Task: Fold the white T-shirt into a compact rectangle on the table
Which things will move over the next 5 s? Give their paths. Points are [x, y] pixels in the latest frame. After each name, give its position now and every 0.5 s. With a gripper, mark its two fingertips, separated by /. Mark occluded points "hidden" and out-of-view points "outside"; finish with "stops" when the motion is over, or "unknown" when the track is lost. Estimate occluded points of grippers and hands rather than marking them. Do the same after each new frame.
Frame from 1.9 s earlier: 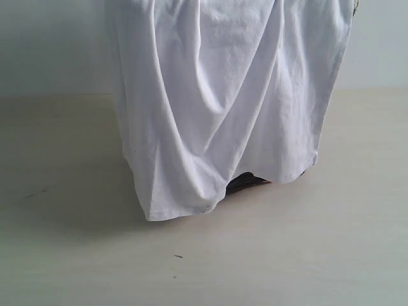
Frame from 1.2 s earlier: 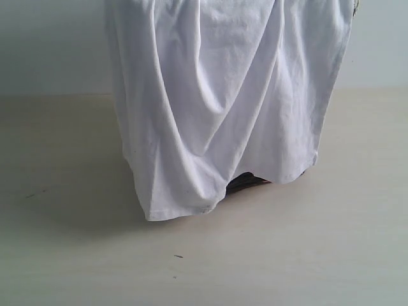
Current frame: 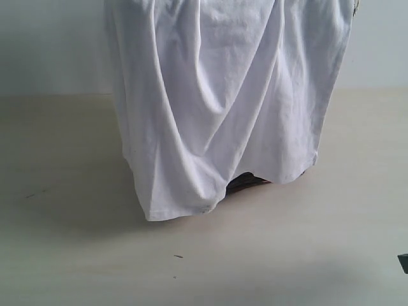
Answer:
white T-shirt: [223, 89] [223, 89] [223, 89] [220, 88] [209, 84] [203, 68] [229, 37] [268, 10] hidden [235, 149] [289, 150]
robot's right gripper: outside [390, 234]/[394, 223] [281, 195]/[299, 156] [257, 110]/[289, 97] [247, 102]/[255, 101] [232, 65]/[233, 65] outside outside outside outside outside

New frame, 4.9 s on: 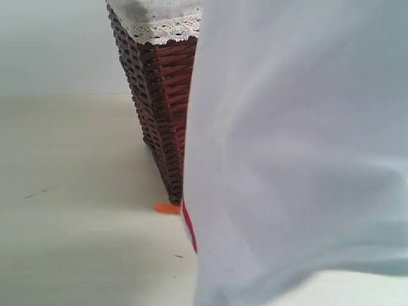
white T-shirt: [296, 140] [258, 188] [249, 166] [237, 173] [166, 159] [121, 197] [225, 259] [222, 261] [199, 243] [200, 254] [211, 256]
dark red wicker basket: [228, 94] [228, 94] [219, 73] [218, 79] stops
robot's right gripper: outside [258, 4]/[259, 3] outside outside outside [231, 119]/[230, 118] [394, 255]/[392, 253] [325, 203]/[324, 195] [196, 122]/[196, 120] [274, 191]/[273, 189] [318, 176]/[317, 174]

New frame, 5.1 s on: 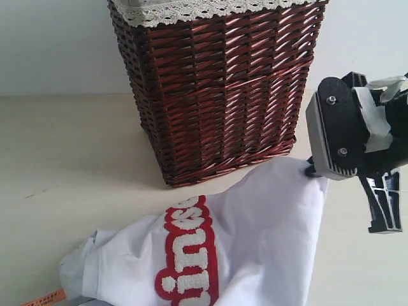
white T-shirt: [214, 255] [207, 252] [214, 255] [210, 254] [204, 254] [198, 254] [194, 254] [194, 254] [194, 254] [203, 252] [313, 268]
robot's right gripper: [307, 174]/[307, 172] [220, 167]/[228, 144] [246, 137]/[259, 100] outside/[323, 274] [217, 213]/[219, 196] [207, 206]/[214, 182] [306, 271]/[299, 233] [282, 256]/[280, 225] [281, 241]/[281, 238] [316, 265]/[315, 264] outside

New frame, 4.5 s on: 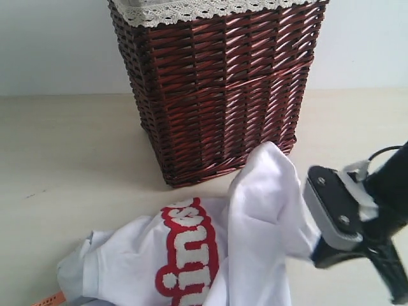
white T-shirt: [203, 252] [313, 268] [335, 271] [335, 271] [314, 266] [227, 245] [212, 245] [197, 245] [188, 243] [183, 241] [182, 240]
robot's right gripper: [316, 265]/[315, 264] outside outside [288, 234]/[284, 196] [265, 282]/[256, 252] [153, 149]/[153, 148] [205, 240]/[196, 191] outside/[260, 304] [251, 299]/[250, 296] [207, 182]/[207, 178] [205, 182]/[217, 151]

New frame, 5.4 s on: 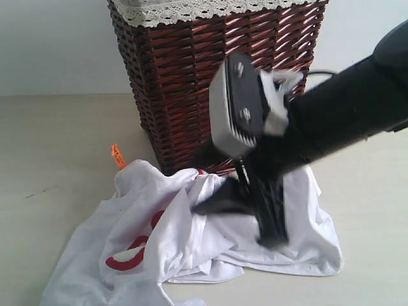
white T-shirt: [182, 240] [182, 240] [182, 240] [182, 240] [182, 240] [179, 237] [176, 231] [195, 230] [239, 233] [236, 238] [233, 244]
robot's right gripper: [194, 224]/[190, 179] [247, 301]/[234, 267] [232, 276]/[229, 260] [251, 262]/[246, 247] [256, 276]/[251, 259] [260, 245]/[260, 244] [257, 164]/[257, 163] [292, 154]/[292, 152] [399, 99]/[399, 97] [407, 237]/[404, 230] outside/[392, 213]

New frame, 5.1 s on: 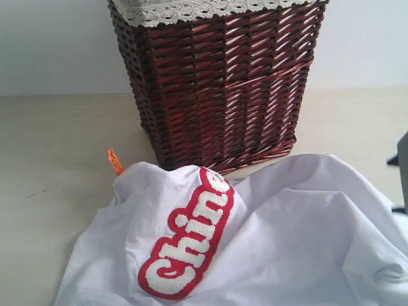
white T-shirt: [233, 245] [221, 251] [215, 255] [215, 255] [215, 255] [215, 255] [215, 255] [215, 255] [220, 253] [242, 242] [255, 236]
robot's right gripper: [396, 215]/[391, 165] [335, 211]/[348, 187] [332, 249]/[330, 236] [358, 219]/[377, 200] [339, 232]/[355, 223] [354, 245]/[358, 242] [390, 188]/[390, 188] [341, 235]/[354, 218] [336, 248]/[340, 243] [360, 182]/[361, 181] [383, 143]/[393, 136]

